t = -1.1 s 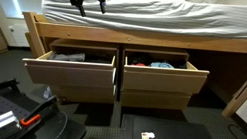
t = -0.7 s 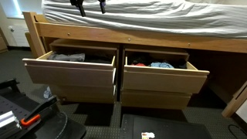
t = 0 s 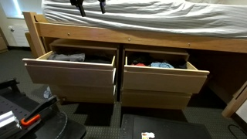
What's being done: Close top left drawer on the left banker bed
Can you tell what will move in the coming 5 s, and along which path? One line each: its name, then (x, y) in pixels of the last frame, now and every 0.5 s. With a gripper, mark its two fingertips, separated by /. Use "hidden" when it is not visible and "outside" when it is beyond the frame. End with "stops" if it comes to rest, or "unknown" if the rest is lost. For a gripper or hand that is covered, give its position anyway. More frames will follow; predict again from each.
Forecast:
wooden drawer with gray clothes: (72, 69) (72, 69) (72, 69) (72, 69) (72, 69) (72, 69) (72, 69) (73, 68) (75, 67) (77, 65) (80, 62)
gripper: (104, 12)/(86, 16) (104, 12)/(86, 16) (96, 34)/(80, 37) (94, 46)/(79, 48) (94, 61)/(79, 62) (106, 75)/(92, 74) (96, 76)/(86, 72) (93, 79)/(86, 74) (93, 75)/(86, 69) (92, 65)/(84, 59) (94, 62)/(85, 56)

